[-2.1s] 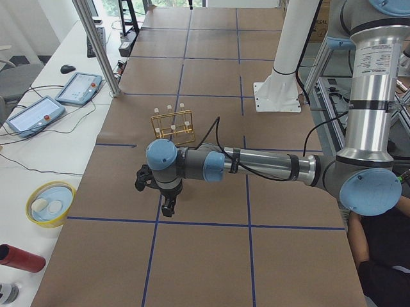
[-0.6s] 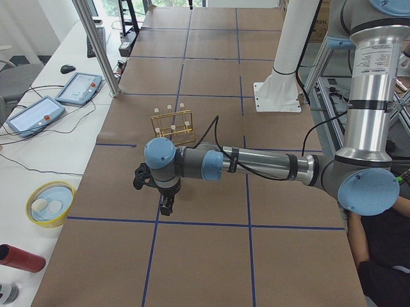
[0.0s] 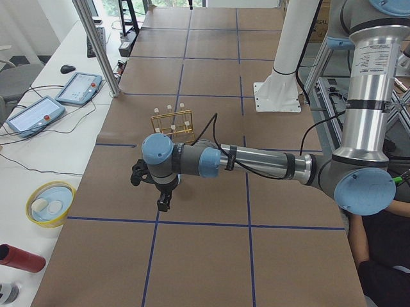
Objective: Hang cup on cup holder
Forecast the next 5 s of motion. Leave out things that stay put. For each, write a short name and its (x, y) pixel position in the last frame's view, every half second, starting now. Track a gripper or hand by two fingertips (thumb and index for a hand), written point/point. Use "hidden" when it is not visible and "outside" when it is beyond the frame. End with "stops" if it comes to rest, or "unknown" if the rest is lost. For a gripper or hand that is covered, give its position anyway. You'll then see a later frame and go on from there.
robot's left gripper: (167, 208)/(174, 186) (160, 202)/(165, 181) (152, 190)/(157, 170) (152, 171)/(156, 153) (161, 162)/(162, 144) (167, 163)/(166, 145) (171, 166)/(169, 148) (176, 173)/(175, 157) (181, 176)/(180, 160) (181, 179)/(180, 164) (181, 181)/(179, 165)

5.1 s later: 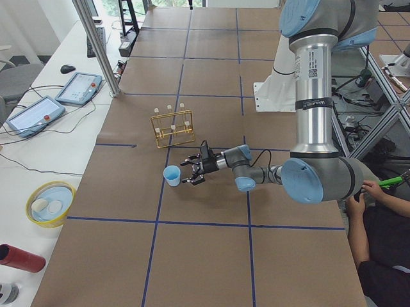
light blue cup: (172, 176) (172, 176) (172, 176) (172, 176) (172, 175) (171, 175) (171, 174) (170, 171) (169, 167) (169, 157) (169, 147)
robot's left gripper: (181, 182)/(180, 166) (184, 185)/(183, 170) (179, 184)/(177, 168) (177, 183)/(176, 168) (172, 186)/(170, 170) (169, 187)/(168, 171) (169, 187)/(167, 172) (167, 184)/(166, 173) (166, 175)/(166, 164) (162, 164)/(165, 157) (162, 152)/(167, 151)

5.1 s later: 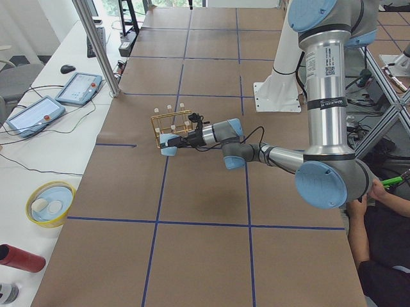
light blue cup: (168, 145) (173, 138) (177, 131) (181, 125) (183, 123) stops
black handheld device: (361, 193) (361, 193) (361, 193) (361, 192) (360, 192) (360, 191) (359, 190) (355, 188) (352, 186) (354, 187) (357, 187)
human hand on the left: (365, 196)/(356, 193) (365, 195)/(356, 193) (365, 195)/(356, 193) (364, 194)/(355, 193) (364, 194)/(354, 193) (363, 194)/(353, 193) (361, 194)/(352, 193) (357, 193)/(350, 193) (354, 193)/(349, 193) (357, 194)/(351, 192) (361, 194)/(353, 191)
human hand on the right: (371, 180)/(367, 179) (370, 179)/(367, 178) (369, 179)/(367, 176) (368, 179)/(367, 175) (368, 180)/(364, 177) (368, 180)/(361, 178) (366, 183)/(359, 181) (361, 187)/(357, 187) (357, 190)/(355, 193) (359, 188)/(357, 191) (362, 186)/(359, 189)
robot's left gripper: (160, 148)/(166, 149) (160, 135)/(165, 143) (167, 124)/(169, 137) (174, 117)/(175, 132) (178, 113)/(179, 128) (180, 114)/(181, 128) (180, 112)/(181, 126) (180, 114)/(181, 127) stops

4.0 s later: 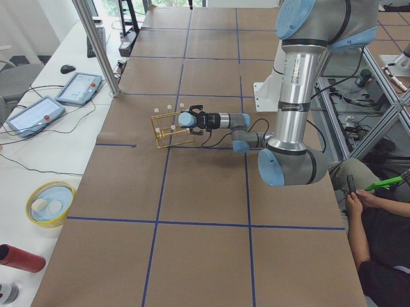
light blue cup: (186, 120) (186, 120) (185, 121) (185, 122) (185, 122) (186, 125) (187, 127) stops
black handheld device: (352, 186) (355, 187) (357, 187) (360, 188) (362, 188) (359, 188) (358, 187) (358, 187) (358, 187) hidden hidden
human hand on the left: (354, 193)/(348, 193) (357, 194)/(351, 192) (361, 194)/(353, 191) (363, 195)/(355, 191) (364, 196)/(356, 191) (363, 195)/(354, 191) (361, 195)/(353, 191) (359, 195)/(353, 191) (358, 195)/(353, 192) stops
human hand on the right: (357, 191)/(355, 194) (359, 188)/(357, 191) (362, 185)/(360, 189) (365, 184)/(362, 187) (367, 183)/(364, 186) (365, 184)/(362, 187) (363, 184)/(360, 186) (362, 183)/(359, 183) (362, 183)/(359, 182) (363, 185)/(359, 186) (365, 190)/(360, 191)
robot's left gripper: (180, 114)/(180, 127) (179, 115)/(180, 128) (179, 116)/(179, 129) (179, 116)/(179, 129) (179, 116)/(180, 128) (180, 114)/(180, 130) (181, 113)/(182, 131) (184, 114)/(184, 134) (185, 118)/(185, 134) (185, 128)/(187, 132) (188, 139)/(192, 131)

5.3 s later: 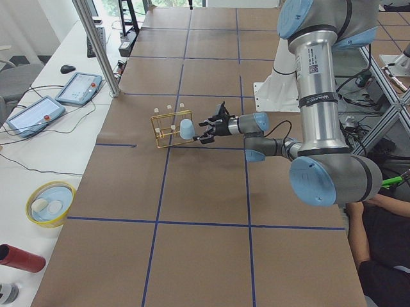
robot's left gripper: (192, 139)/(197, 127) (195, 140)/(202, 126) (197, 151)/(205, 136) (199, 166)/(205, 148) (186, 184)/(194, 166) (172, 216)/(182, 195) (177, 229)/(185, 205) (177, 228)/(184, 204) (179, 226)/(185, 203) (182, 232)/(188, 208) (182, 235)/(187, 211)

